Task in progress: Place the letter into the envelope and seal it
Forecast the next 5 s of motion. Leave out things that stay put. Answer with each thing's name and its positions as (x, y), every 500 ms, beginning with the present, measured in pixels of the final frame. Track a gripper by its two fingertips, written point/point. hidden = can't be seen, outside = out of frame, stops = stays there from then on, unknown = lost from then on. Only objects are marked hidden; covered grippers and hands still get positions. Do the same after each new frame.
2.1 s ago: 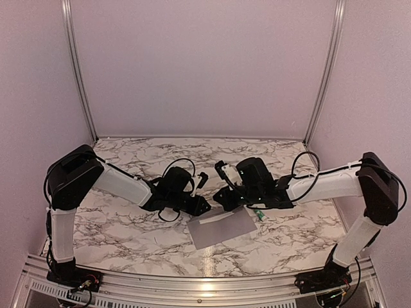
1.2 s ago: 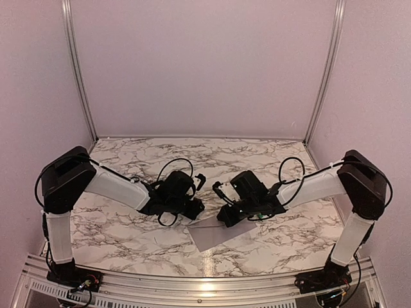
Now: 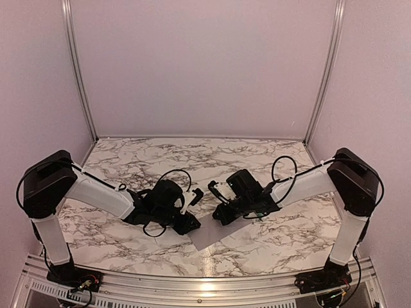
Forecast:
grey envelope: (218, 225) (210, 216) stops
robot's left gripper: (196, 223)/(199, 226) (190, 215)/(193, 217) (198, 215)/(198, 216) (197, 216)/(197, 216) (197, 216)/(197, 216) (195, 213)/(196, 213) (191, 212)/(192, 212) (191, 212)/(192, 213) stops
robot's right gripper: (214, 216)/(215, 216) (206, 206)/(206, 206) (206, 207)/(206, 207) (207, 208)/(207, 208) (205, 211)/(206, 210) (205, 211)/(205, 211) (205, 210)/(205, 210) (200, 213)/(201, 212) (205, 213)/(206, 212) (208, 215)/(208, 214) (201, 218)/(202, 218)

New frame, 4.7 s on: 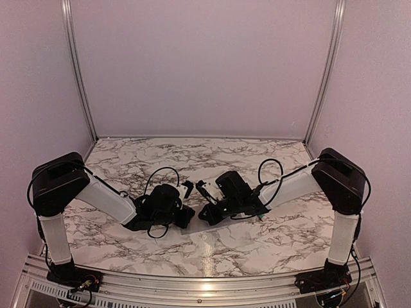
robot's left gripper: (193, 213)/(194, 214) (194, 214)/(194, 214) (194, 214)/(194, 214) (194, 214)/(195, 214) (194, 214)/(195, 214) (194, 214)/(195, 214) (194, 214)/(195, 214) (190, 216)/(190, 216) (185, 217)/(185, 217) (188, 210)/(189, 210) (188, 213)/(188, 213)
robot's right gripper: (199, 217)/(200, 217) (208, 218)/(208, 218) (199, 217)/(199, 216) (209, 213)/(210, 213) (216, 212)/(216, 212) (208, 207)/(208, 207) (210, 209)/(210, 209) (212, 207)/(212, 207) stops

